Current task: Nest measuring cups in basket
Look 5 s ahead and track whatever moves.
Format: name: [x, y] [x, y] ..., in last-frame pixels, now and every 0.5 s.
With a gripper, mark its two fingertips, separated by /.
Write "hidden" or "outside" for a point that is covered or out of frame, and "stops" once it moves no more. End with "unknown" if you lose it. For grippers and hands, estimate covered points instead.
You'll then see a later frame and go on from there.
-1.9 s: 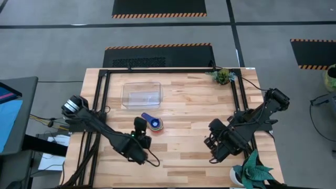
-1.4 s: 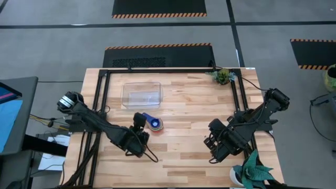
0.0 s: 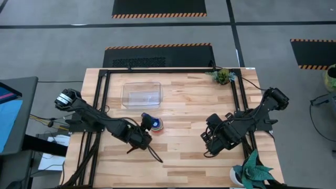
robot's left gripper: [152, 127]/[148, 132] [155, 128]/[152, 134] [156, 127]/[153, 133] [154, 123]/[151, 129] [155, 124]/[152, 130] [157, 124]/[155, 129] [156, 126]/[155, 129] [157, 125]/[156, 128] [156, 125]/[155, 127] [157, 122]/[156, 125] [150, 108]/[150, 110]
robot's right gripper: [212, 123]/[212, 122] [212, 124]/[213, 123] [213, 125]/[213, 125] [213, 125]/[213, 125] [213, 125]/[213, 125] [213, 126]/[214, 126] [213, 128]/[213, 127] [211, 129]/[212, 128] [212, 133]/[213, 132] stops

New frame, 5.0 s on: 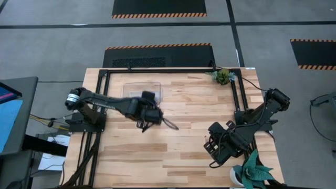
robot's left gripper: [150, 108]/[150, 110] [148, 95]/[148, 98] [150, 100]/[150, 102] [148, 100]/[148, 103] [147, 100]/[147, 103] [148, 101]/[148, 104] [148, 99]/[148, 107] [143, 93]/[145, 101] [132, 103]/[134, 111] [140, 112]/[139, 119] [142, 102]/[142, 108]
robot's right gripper: [212, 133]/[213, 133] [211, 134]/[212, 134] [211, 135]/[211, 134] [210, 135]/[211, 135] [210, 136]/[211, 135] [210, 136]/[210, 135] [210, 135]/[211, 135] [210, 137]/[210, 136] [201, 137]/[202, 136] [201, 127]/[201, 125] [202, 115]/[202, 114]

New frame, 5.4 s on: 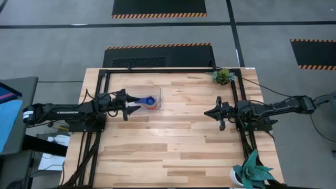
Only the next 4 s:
robot's left gripper: [140, 99]/[141, 106] [138, 100]/[140, 106] [135, 102]/[136, 109] [131, 106]/[131, 113] stops

